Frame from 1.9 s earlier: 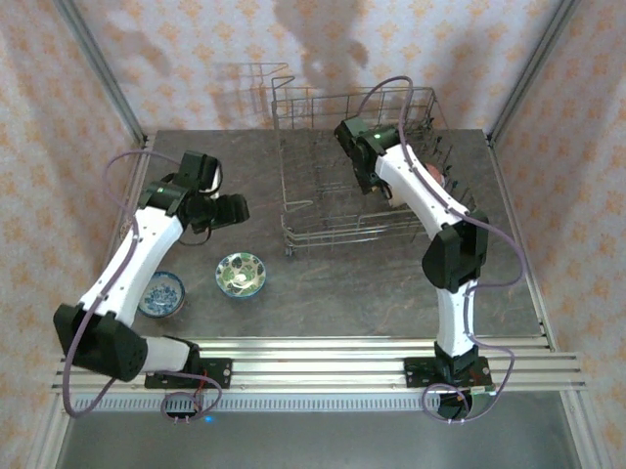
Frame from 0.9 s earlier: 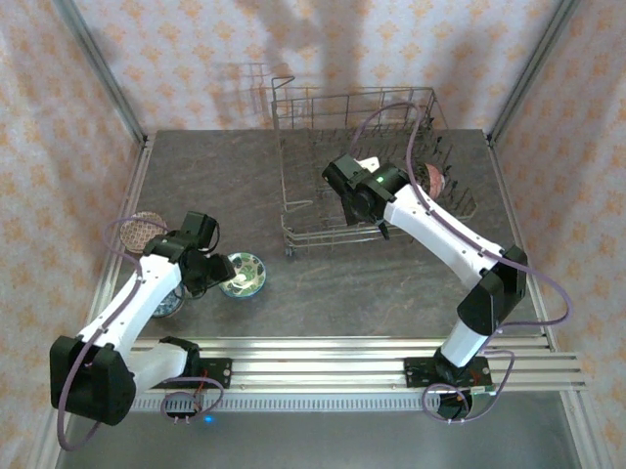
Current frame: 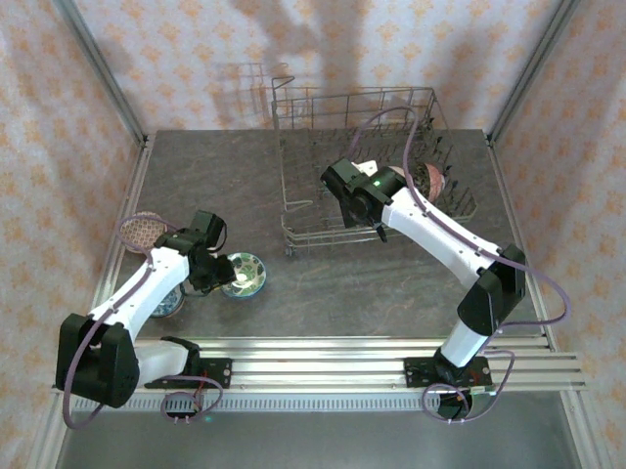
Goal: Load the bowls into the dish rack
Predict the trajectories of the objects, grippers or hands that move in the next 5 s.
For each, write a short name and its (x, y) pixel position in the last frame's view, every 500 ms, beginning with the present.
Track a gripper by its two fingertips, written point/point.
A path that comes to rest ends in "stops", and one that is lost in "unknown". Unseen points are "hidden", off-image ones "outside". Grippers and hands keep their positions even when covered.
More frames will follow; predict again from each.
green leaf-patterned bowl: (241, 275) (246, 274) (245, 265) (242, 238) (251, 207) (266, 194) (279, 191) (289, 189) (291, 189) (292, 189) (303, 184)
robot's left gripper: (219, 285)/(229, 280) (224, 283)/(226, 282) (226, 279)/(226, 279) (221, 252)/(222, 252) (218, 206)/(218, 206) (254, 193)/(254, 193) (263, 190)/(263, 190) (264, 190)/(264, 190) (266, 191)/(266, 191) (267, 191)/(268, 191) (260, 178)/(282, 174)
robot's right gripper: (360, 213)/(395, 203) (359, 214)/(395, 204) (359, 215)/(394, 206) (351, 209)/(388, 202) (328, 189)/(361, 185) (309, 187)/(333, 183) (308, 189)/(319, 187) (311, 187)/(315, 187) (312, 188)/(317, 187) (316, 186)/(316, 186) (324, 186)/(324, 186)

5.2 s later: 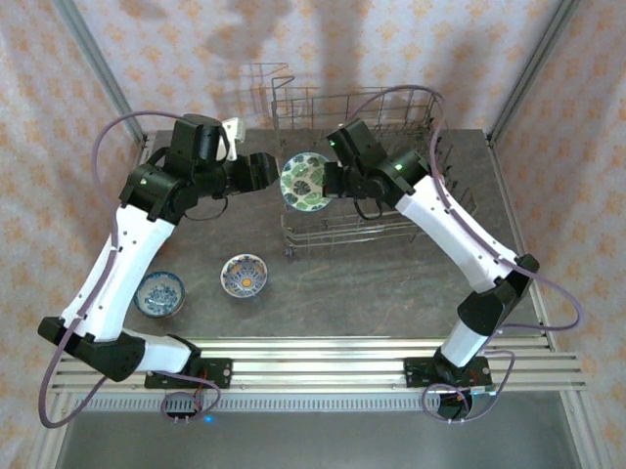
green leaf-patterned bowl: (307, 182) (366, 157) (385, 152) (390, 154) (397, 157) (396, 164) (395, 171) (394, 176) (391, 180) (388, 184) (385, 192)
wire dish rack: (370, 168) (370, 168) (370, 168) (371, 169) (380, 172) stops
robot's left gripper: (252, 174)/(275, 169) (238, 213)/(258, 207) (243, 223)/(262, 218) (256, 228)/(276, 224) (274, 235)/(294, 234) (273, 232)/(294, 231) (249, 222)/(270, 218) (244, 223)/(265, 217) (241, 221)/(262, 216) (234, 227)/(256, 221) (229, 244)/(251, 237)
robot's right gripper: (334, 181)/(334, 181) (391, 160)/(391, 160) (399, 154)/(399, 154) (399, 152)/(399, 152) (406, 156)/(406, 156) (409, 159)/(409, 159) (402, 165)/(402, 165) (396, 171)/(396, 171) (394, 174)/(394, 174) (389, 183)/(394, 180) (384, 195)/(397, 187)

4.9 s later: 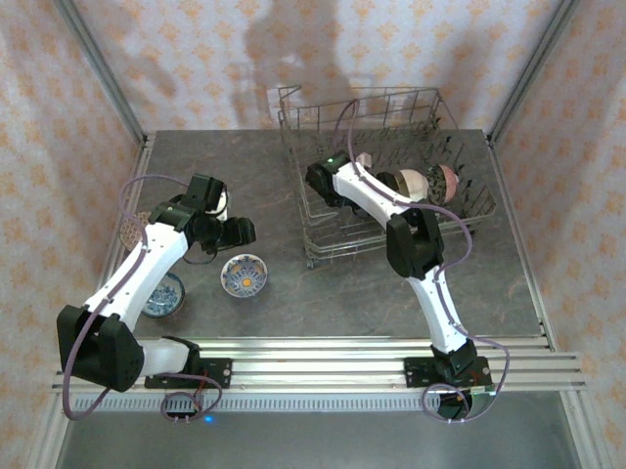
blue and orange patterned bowl: (244, 276) (244, 276) (244, 276) (244, 276) (244, 276) (244, 276) (250, 272) (258, 235) (268, 198) (289, 185) (300, 180)
robot's left gripper: (229, 243)/(251, 237) (224, 248)/(247, 241) (222, 250)/(245, 242) (210, 259)/(234, 249) (205, 282)/(227, 270) (220, 282)/(236, 273) (231, 282)/(234, 280) (232, 267)/(232, 267) (251, 199)/(251, 199) (277, 185)/(278, 184) (280, 185)/(280, 185)
robot's right gripper: (384, 195)/(397, 187) (382, 197)/(401, 187) (371, 190)/(398, 180) (365, 195)/(390, 185) (371, 199)/(399, 193) (373, 203)/(402, 199) (371, 206)/(400, 203) (364, 209)/(394, 206) (333, 193)/(355, 191) (320, 187)/(335, 186) (325, 183)/(330, 183)

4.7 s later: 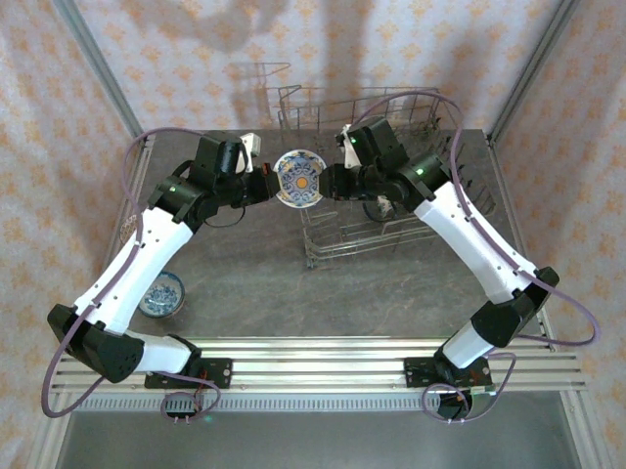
blue and orange patterned bowl: (299, 179) (301, 181) (310, 177) (323, 171) (351, 163) (379, 160) (378, 168) (374, 177) stops
robot's left gripper: (278, 183)/(278, 182) (280, 186)/(280, 186) (279, 188)/(288, 185) (274, 185)/(292, 180) (258, 192)/(278, 187) (259, 225)/(278, 220) (265, 233)/(283, 228) (263, 236)/(282, 230) stops
robot's right gripper: (323, 185)/(333, 185) (328, 183)/(328, 183) (331, 183)/(331, 183) (341, 179)/(341, 179) (388, 160)/(388, 160) (388, 167)/(388, 167) (384, 167)/(384, 167) (377, 176)/(377, 176) (371, 179)/(371, 179) (375, 174)/(375, 174) (371, 180)/(371, 180)

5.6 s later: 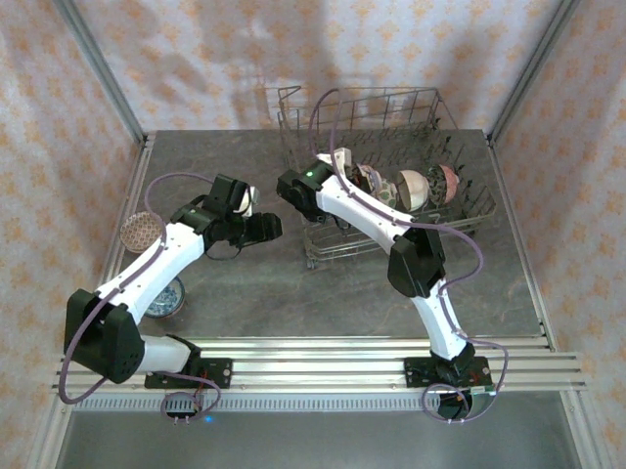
blue and orange patterned bowl: (368, 185) (366, 185) (364, 187) (361, 190) (358, 193) (354, 199) stops
robot's left gripper: (261, 236)/(279, 231) (260, 235)/(279, 230) (260, 235)/(278, 230) (259, 236)/(278, 231) (259, 236)/(278, 231) (259, 237)/(278, 231) (255, 240)/(274, 234) (208, 241)/(235, 232) (158, 277)/(187, 261) (163, 286)/(189, 273) (176, 287)/(190, 280)
robot's right gripper: (368, 183)/(368, 183) (366, 184)/(366, 184) (364, 184)/(364, 184) (359, 186)/(361, 185) (349, 191)/(357, 189) (343, 197)/(357, 194) (336, 199)/(359, 192) (352, 184)/(379, 179) (362, 183)/(393, 180) (356, 191)/(386, 187) (356, 190)/(386, 185)

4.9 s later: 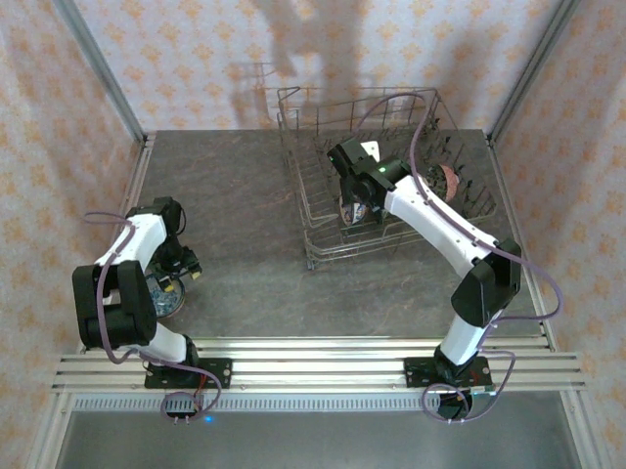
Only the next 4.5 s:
blue floral bowl: (160, 295) (160, 293) (172, 287) (199, 270) (213, 262) stops
robot's left gripper: (173, 287)/(191, 279) (181, 289)/(187, 286) (193, 281)/(195, 280) (229, 261)/(231, 260) (229, 247)/(249, 243) (191, 264)/(211, 255) (198, 265)/(216, 256) (199, 270)/(219, 260) (200, 262)/(220, 252) (215, 251)/(236, 245)
robot's right gripper: (356, 190)/(386, 185) (356, 190)/(386, 185) (357, 189)/(387, 185) (364, 186)/(396, 183) (369, 190)/(401, 188) (363, 194)/(395, 191) (360, 195)/(393, 191) (359, 197)/(391, 192) stops

